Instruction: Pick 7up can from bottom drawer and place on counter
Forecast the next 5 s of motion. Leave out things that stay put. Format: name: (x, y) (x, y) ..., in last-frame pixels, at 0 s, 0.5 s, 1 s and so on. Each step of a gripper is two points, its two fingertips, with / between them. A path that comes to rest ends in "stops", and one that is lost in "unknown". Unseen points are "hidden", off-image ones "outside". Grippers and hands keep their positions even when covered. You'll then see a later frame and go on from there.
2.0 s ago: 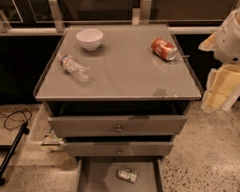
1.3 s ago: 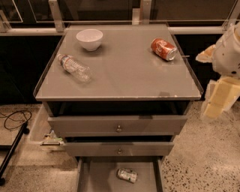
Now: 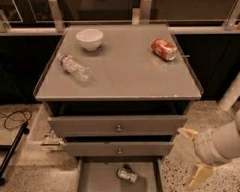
robot gripper: (178, 130)/(190, 188) (179, 142)/(190, 190) (176, 146)/(184, 190) (172, 151)/(176, 190) (166, 151)/(169, 190) (163, 150)/(164, 190) (163, 148)/(162, 190) (158, 151)/(156, 190) (152, 155)/(150, 190) (148, 158)/(146, 190) (145, 159)/(143, 190)

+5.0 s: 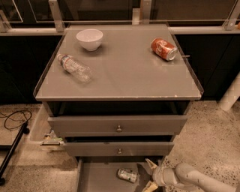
silver and green 7up can: (127, 175) (127, 175) (127, 175) (127, 175) (127, 175) (126, 175) (126, 176) (126, 176) (126, 175) (130, 175) (134, 176)
robot gripper: (145, 159)/(143, 190) (140, 159)/(137, 190) (135, 159)/(131, 190) (132, 161)/(129, 190) (132, 163)/(129, 190) (130, 168)/(126, 187) (128, 170)/(125, 184) (128, 170)/(126, 183) (129, 169)/(126, 182) (132, 169)/(130, 183) (136, 169)/(134, 183)

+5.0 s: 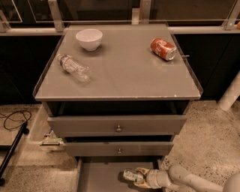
silver and green 7up can: (134, 176) (143, 173) (151, 167) (159, 161) (162, 158) (168, 158) (177, 152) (184, 138) (187, 121) (184, 110) (181, 99)
robot gripper: (136, 169)/(134, 183) (144, 165)/(143, 181) (153, 159)/(152, 176) (160, 153)/(159, 171) (163, 148)/(164, 168) (171, 147)/(170, 169) (181, 141)/(180, 165) (186, 126)/(187, 152) (188, 108)/(191, 138) (185, 96)/(187, 126) (181, 85)/(183, 115)

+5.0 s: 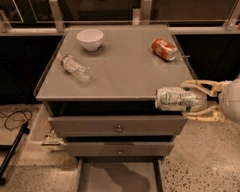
silver and green 7up can: (181, 99) (174, 79) (163, 63) (157, 56) (156, 54) (153, 53) (148, 52) (144, 54) (142, 57) (140, 58) (138, 60)
robot gripper: (181, 85)/(183, 115) (174, 66)/(176, 93) (164, 52)/(165, 77) (161, 46)/(157, 69) (162, 47)/(153, 67) (159, 45)/(150, 66) (153, 45)/(145, 63) (149, 48)/(141, 64) (146, 50)/(139, 65) (144, 51)/(138, 66) (143, 52)/(136, 67)

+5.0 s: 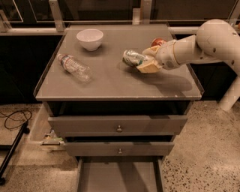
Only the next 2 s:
silver and green 7up can: (138, 60) (138, 61) (137, 61) (136, 64) (137, 65)
robot gripper: (143, 52)/(136, 67) (142, 53)/(136, 68) (141, 54)/(135, 69) (141, 55)/(135, 75) (144, 50)/(136, 83)

